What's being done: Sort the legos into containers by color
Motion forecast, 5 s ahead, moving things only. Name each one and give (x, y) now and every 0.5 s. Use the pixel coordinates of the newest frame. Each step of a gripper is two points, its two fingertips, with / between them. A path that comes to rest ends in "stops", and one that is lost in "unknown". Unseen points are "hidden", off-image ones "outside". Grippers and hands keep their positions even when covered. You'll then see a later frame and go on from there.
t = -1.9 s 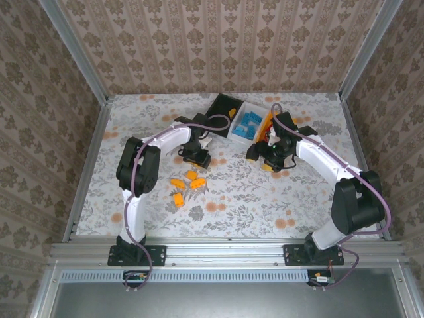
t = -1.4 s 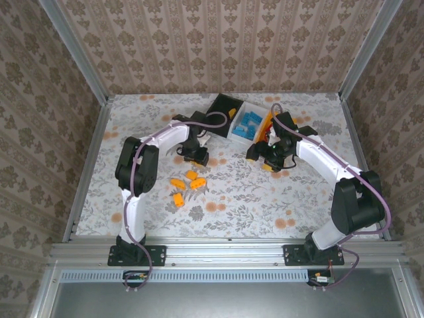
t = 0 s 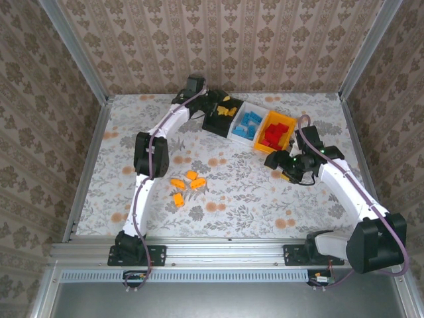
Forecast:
rounded yellow lego: (198, 183) (198, 183) (198, 183) (198, 183) (198, 185) (197, 187) (201, 158) (214, 119) (224, 119) stops
robot's left gripper: (225, 108)/(228, 99) (214, 118)/(222, 109) (195, 152)/(210, 154) (198, 177)/(209, 185) (194, 183)/(203, 190) (196, 184)/(201, 187) (200, 160)/(205, 160) (210, 115)/(213, 111) (217, 111)/(221, 105) (204, 127)/(211, 120) (187, 164)/(200, 167)
robot's right gripper: (267, 165)/(280, 175) (264, 165)/(277, 175) (257, 156)/(270, 166) (255, 156)/(268, 165) (253, 159)/(266, 169) (254, 159)/(266, 169) (256, 158)/(269, 167) (260, 163)/(273, 173) (264, 166)/(276, 177) (264, 166)/(276, 176) (256, 164)/(269, 174)

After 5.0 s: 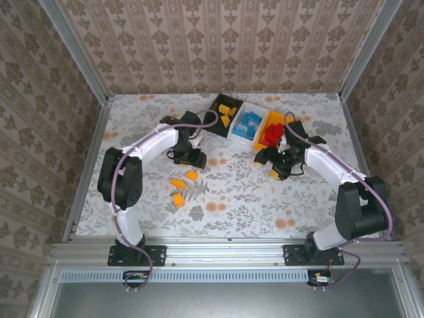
small square yellow lego: (191, 175) (191, 175) hidden (190, 174) (190, 174) (190, 174) (190, 174) (190, 174) (198, 153) (212, 117) (216, 119)
robot's left gripper: (187, 165)/(200, 167) (187, 172)/(200, 177) (185, 179)/(197, 183) (186, 180)/(196, 184) (191, 176)/(198, 179) (187, 175)/(199, 179) (193, 168)/(204, 172) (191, 177)/(200, 180) (198, 170)/(204, 172) (213, 118)/(218, 115) (220, 119)/(225, 113)

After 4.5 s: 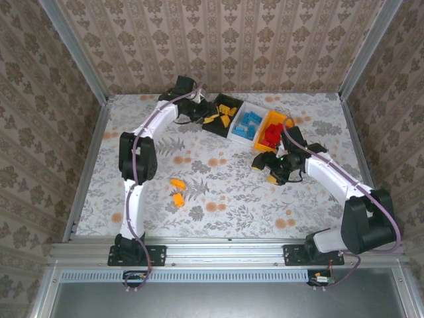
long curved yellow lego: (178, 184) (178, 184) (178, 184) (178, 184) (178, 184) (178, 184) (181, 181) (184, 179) (192, 173) (201, 137) (212, 125)
robot's left gripper: (214, 118)/(218, 115) (220, 119)/(226, 113) (219, 120)/(226, 113) (214, 123)/(222, 116) (188, 139)/(200, 135) (166, 179)/(181, 176) (172, 185)/(188, 182) (183, 177)/(193, 176) (194, 170)/(197, 170) (203, 132)/(207, 131) (212, 108)/(215, 105)
robot's right gripper: (253, 168)/(266, 178) (255, 171)/(268, 181) (255, 170)/(268, 181) (254, 172)/(268, 182) (248, 171)/(262, 181) (231, 173)/(247, 179) (231, 175)/(247, 181) (233, 176)/(250, 181) (238, 174)/(255, 180) (242, 176)/(259, 182) (249, 179)/(267, 185)

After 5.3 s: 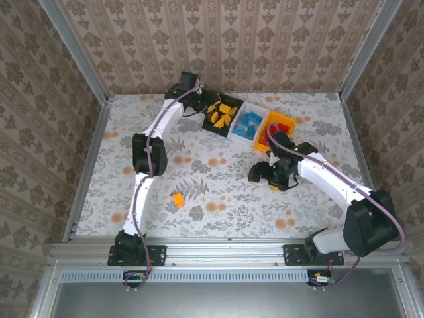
yellow lego brick: (178, 199) (178, 199) (178, 199) (178, 199) (178, 199) (179, 200) (191, 170) (209, 117) (222, 111) stops
robot's left gripper: (214, 106)/(219, 101) (209, 112)/(217, 105) (179, 125)/(199, 118) (161, 172)/(183, 163) (172, 199)/(191, 195) (175, 203)/(187, 200) (187, 182)/(193, 180) (209, 112)/(214, 108) (219, 113)/(224, 105) (213, 112)/(220, 104) (168, 108)/(189, 101)
robot's right gripper: (252, 181)/(270, 187) (251, 181)/(269, 187) (240, 171)/(257, 177) (227, 169)/(243, 174) (226, 170)/(242, 175) (229, 173)/(245, 177) (237, 173)/(253, 178) (251, 175)/(268, 182) (256, 176)/(273, 183) (256, 175)/(273, 183) (266, 145)/(284, 151)

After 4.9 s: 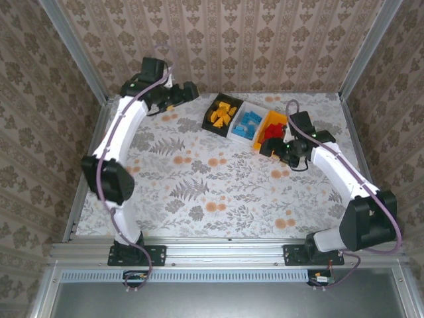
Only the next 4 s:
robot's left gripper: (176, 104)/(196, 96) (132, 144)/(155, 134) (123, 158)/(148, 153) (117, 160)/(141, 156) (123, 154)/(146, 151) stops
robot's right gripper: (263, 153)/(280, 160) (279, 142)/(300, 139) (280, 146)/(302, 144) (279, 147)/(301, 145) (279, 147)/(301, 145) (280, 146)/(302, 144) (283, 149)/(305, 149) (282, 145)/(305, 145) (282, 146)/(304, 145)

